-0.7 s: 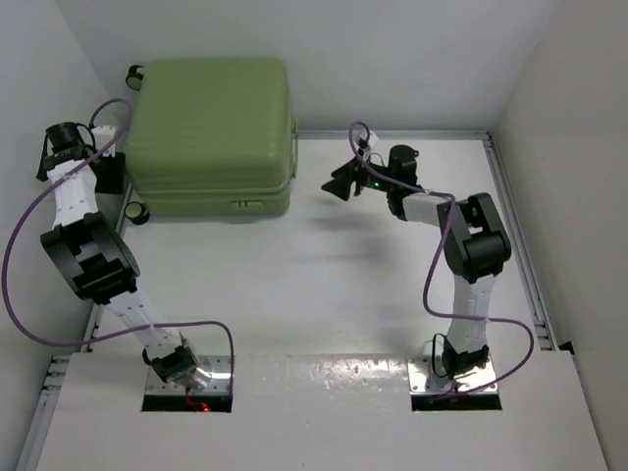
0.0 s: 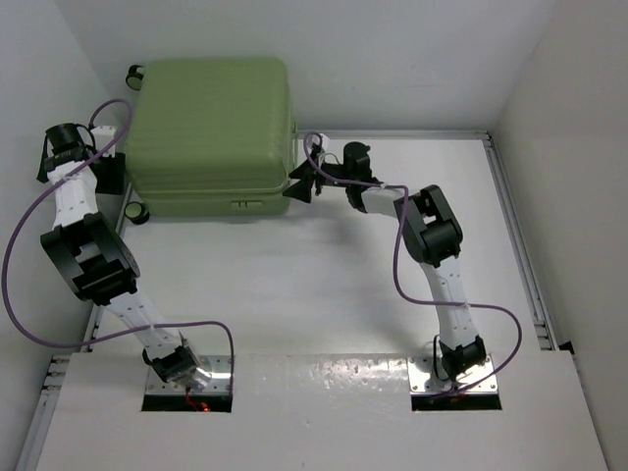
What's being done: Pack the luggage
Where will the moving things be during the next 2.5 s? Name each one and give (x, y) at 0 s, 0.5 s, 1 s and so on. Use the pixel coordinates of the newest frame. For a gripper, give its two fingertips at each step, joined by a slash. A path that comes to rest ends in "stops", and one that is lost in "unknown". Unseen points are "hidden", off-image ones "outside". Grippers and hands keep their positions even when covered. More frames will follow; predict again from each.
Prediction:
robot's left gripper: (110, 192)/(129, 194) (110, 192)/(129, 194) (110, 192)/(129, 194) (111, 193)/(130, 194) (109, 191)/(132, 192) (128, 173)/(163, 176)
robot's right gripper: (284, 191)/(289, 176) (289, 185)/(289, 185) (295, 167)/(295, 167) (300, 134)/(300, 134) (315, 147)/(327, 139) (375, 138)/(407, 122)

